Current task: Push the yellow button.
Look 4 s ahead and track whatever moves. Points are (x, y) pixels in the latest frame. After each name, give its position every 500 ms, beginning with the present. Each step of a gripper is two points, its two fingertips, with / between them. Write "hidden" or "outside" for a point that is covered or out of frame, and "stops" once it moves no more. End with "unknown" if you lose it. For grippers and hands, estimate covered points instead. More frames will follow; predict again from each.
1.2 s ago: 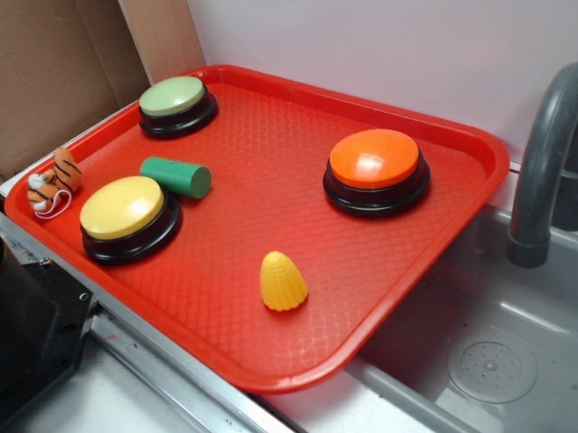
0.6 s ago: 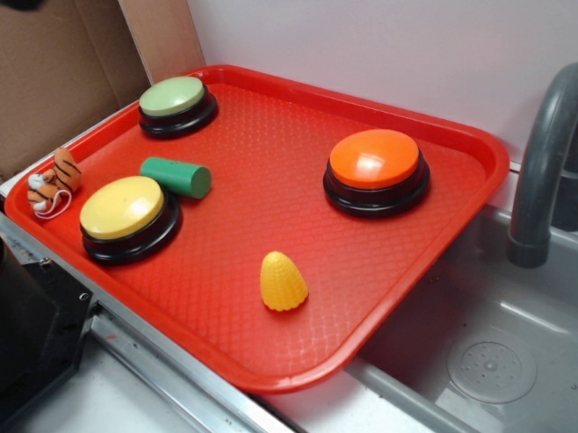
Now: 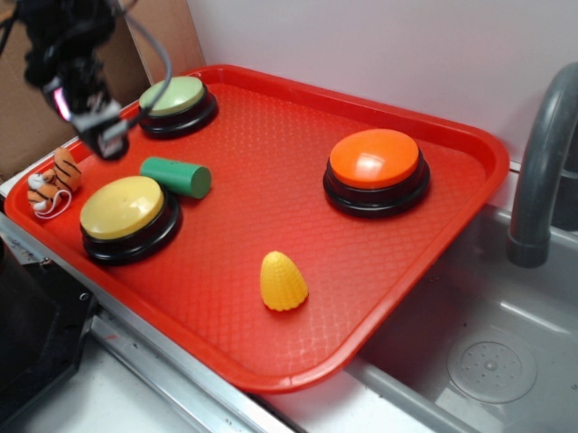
robot's right gripper: (81, 122)/(116, 152) (97, 174)/(123, 211) (112, 182)/(139, 221) (73, 139)/(105, 173) (53, 128)/(87, 154) (50, 98)/(86, 123) (46, 72)/(86, 95) (47, 49)/(88, 71) (78, 44)/(118, 65)

